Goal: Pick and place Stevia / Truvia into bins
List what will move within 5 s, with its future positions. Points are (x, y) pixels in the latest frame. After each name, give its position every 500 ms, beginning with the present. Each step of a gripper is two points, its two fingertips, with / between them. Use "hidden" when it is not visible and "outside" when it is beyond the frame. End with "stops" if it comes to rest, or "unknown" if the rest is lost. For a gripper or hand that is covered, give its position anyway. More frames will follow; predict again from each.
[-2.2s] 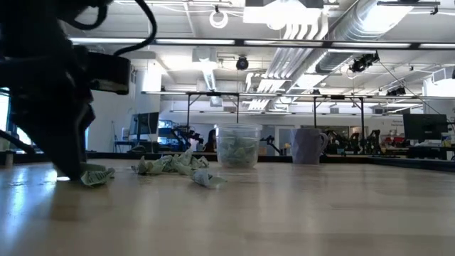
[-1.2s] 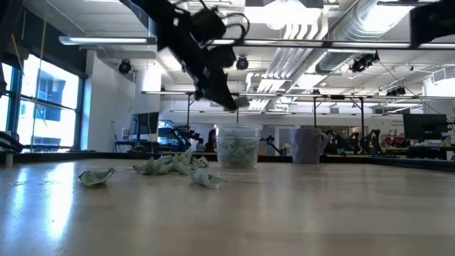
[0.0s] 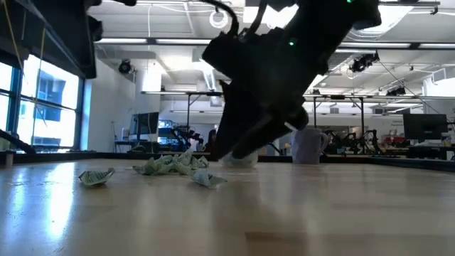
green sweetener packet: (208, 178) (208, 178) (230, 174) (261, 140) (257, 102) (253, 113) (249, 124) (247, 131) (249, 132) (251, 133) (251, 141)
robot's left gripper: (93, 76)/(87, 62) (71, 106)/(66, 102) (70, 113)/(64, 111) (61, 118)/(55, 120) (59, 128)/(55, 129) (51, 130)/(47, 130) (55, 129)/(50, 129) (55, 129)/(50, 129) (54, 129)/(50, 129) (53, 130)/(49, 130) (63, 127)/(60, 128)
robot's right gripper: (218, 156)/(235, 158) (190, 188)/(210, 183) (217, 212)/(223, 210) (257, 107)/(258, 107) (241, 107)/(244, 108) (247, 106)/(252, 108) (247, 120)/(249, 121) (238, 132)/(241, 132) (229, 136)/(232, 137) (226, 115)/(228, 116) (238, 126)/(240, 127)

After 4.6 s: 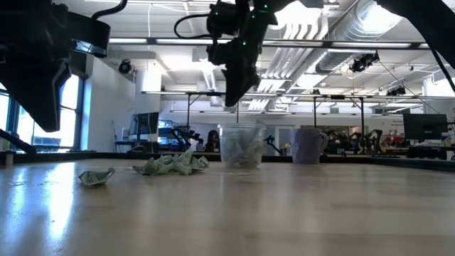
green sweetener packet: (243, 146) (244, 151) (244, 152) (244, 152) (244, 152) (241, 153) (237, 154) stops
green sweetener packet: (252, 133) (251, 143) (250, 145) (250, 146) (249, 147) (245, 148) (241, 149) stops
green sweetener packet: (96, 177) (96, 177) (96, 177) (96, 177) (96, 177) (96, 177) (96, 177) (96, 177) (96, 177) (112, 174) (197, 76)
robot's left gripper: (55, 129)/(50, 130) (63, 127)/(60, 128) (63, 127)/(60, 128) (63, 127)/(60, 128) (63, 127)/(60, 128) (58, 128)/(55, 129) (55, 129)/(51, 129) (51, 122)/(31, 117) (128, 119)/(75, 122) (111, 177)/(99, 178) (208, 35)/(208, 34)
robot's right gripper: (228, 107)/(230, 108) (242, 137)/(244, 137) (251, 121)/(253, 122) (254, 145)/(256, 144) (241, 124)/(242, 124) (245, 138)/(246, 138) (229, 142)/(231, 142) (238, 86)/(240, 89) outside/(309, 8) outside outside

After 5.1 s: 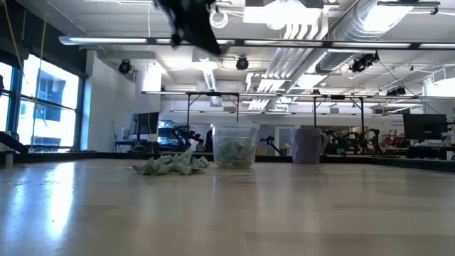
green sweetener packet: (218, 52) (230, 145) stops
green sweetener packet: (168, 160) (168, 160) (168, 160) (168, 160) (187, 141) (226, 112) (227, 142) stops
green sweetener packet: hidden hidden hidden hidden hidden hidden hidden hidden (157, 155) (194, 121) (236, 124)
robot's left gripper: (219, 52)/(219, 51) (225, 112)/(230, 107) (170, 131)/(170, 129) (173, 162)/(175, 161) (153, 158)/(153, 158) (229, 110)/(229, 109) (179, 111)/(182, 112) (159, 147)/(169, 146) (147, 168)/(152, 169) (211, 95)/(212, 94) (226, 115)/(231, 113)

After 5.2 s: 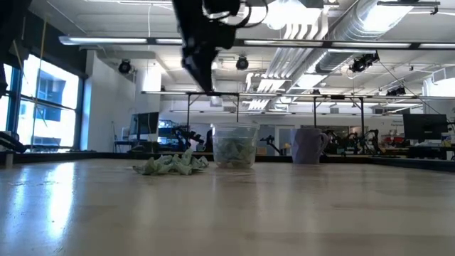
green sweetener packet: (173, 161) (173, 161) (175, 153) (191, 124) (231, 139) stops
green sweetener packet: (186, 158) (186, 158) (186, 158) (186, 158) (186, 158) (186, 158) (185, 160) (183, 142) (230, 109) (244, 128) (244, 128)
robot's left gripper: (209, 92)/(213, 90) (180, 143)/(176, 144) (179, 164)/(176, 164) (211, 101)/(211, 100) (214, 112)/(216, 111) (174, 139)/(185, 136) (183, 161)/(194, 157) (180, 138)/(182, 138) (236, 108)/(240, 103) (152, 115)/(158, 103) (158, 145)/(167, 137)

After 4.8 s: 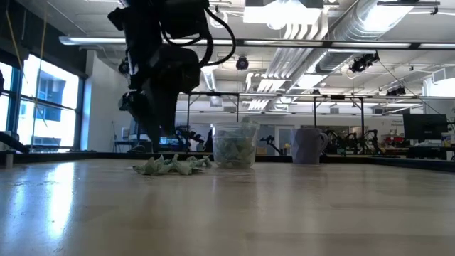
clear plastic tub: (235, 146) (235, 146) (235, 146) (235, 146) (235, 146) (235, 146) (235, 146) (251, 146) stops
green sweetener packet: (236, 154) (236, 154) (236, 154) (236, 154) (236, 154) (236, 154) (236, 154) (252, 154) stops
green sweetener packet: (240, 149) (240, 149) (240, 149) (240, 149) (240, 149) (240, 149) (240, 149) (257, 149) stops
green sweetener packet: (230, 145) (230, 145) (230, 145) (230, 145) (230, 145) (230, 145) (230, 145) (247, 146) stops
green sweetener packet: (227, 142) (227, 142) (227, 142) (227, 142) (227, 142) (227, 142) (227, 142) (244, 143) stops
green sweetener packet: (238, 142) (238, 142) (238, 142) (238, 142) (238, 142) (238, 142) (238, 142) (255, 142) stops
green sweetener packet: (231, 140) (231, 140) (231, 140) (231, 140) (231, 140) (231, 140) (231, 140) (247, 142) stops
green sweetener packet: (244, 128) (244, 128) (244, 128) (244, 128) (244, 131) (244, 132) (244, 132) (260, 136) stops
green sweetener packet: (182, 168) (182, 168) (195, 167) (231, 93) (246, 100) (246, 125) (246, 125) (261, 132) stops
green sweetener packet: (201, 162) (201, 162) (201, 162) (201, 162) (201, 162) (201, 162) (201, 162) (201, 162) (201, 162) (200, 162) (234, 98)
green sweetener packet: (146, 168) (146, 168) (129, 167) stops
green sweetener packet: (161, 166) (161, 166) (150, 166) stops
robot's left gripper: (154, 141)/(168, 132) (188, 147)/(201, 139) (178, 183)/(188, 185) (219, 96)/(220, 94) (237, 115)/(241, 113) (163, 120)/(175, 120) (193, 141)/(204, 141) (220, 132)/(228, 131) (215, 140)/(203, 147) (214, 160)/(205, 165) (232, 101)/(231, 101)

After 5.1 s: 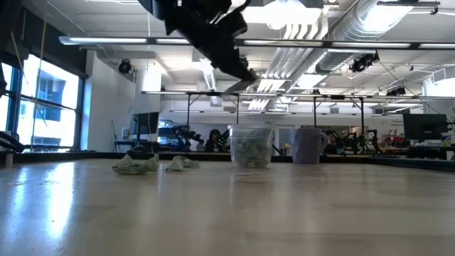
green sweetener packet: (241, 85) (244, 104) (247, 124) (247, 129) (247, 131) (247, 132) (247, 132) (247, 132) (247, 133) (245, 137) (243, 140)
green sweetener packet: (187, 163) (187, 163) (187, 163) (206, 150) (231, 133) (248, 124) (251, 125) (251, 125) (250, 127) (249, 132) (247, 137)
green sweetener packet: (176, 166) (176, 166) (176, 166) (176, 166) (177, 166) (177, 166) (177, 165) (175, 163) (185, 158) (211, 149) (237, 139)
robot's left gripper: (253, 80)/(253, 80) (252, 101)/(255, 103) (196, 140)/(191, 140) (186, 165)/(182, 168) (225, 93)/(225, 94) (255, 116)/(258, 118) (189, 93)/(194, 84) (182, 157)/(198, 157) (185, 167)/(187, 168) (268, 54)/(270, 53) (263, 147)/(266, 148)

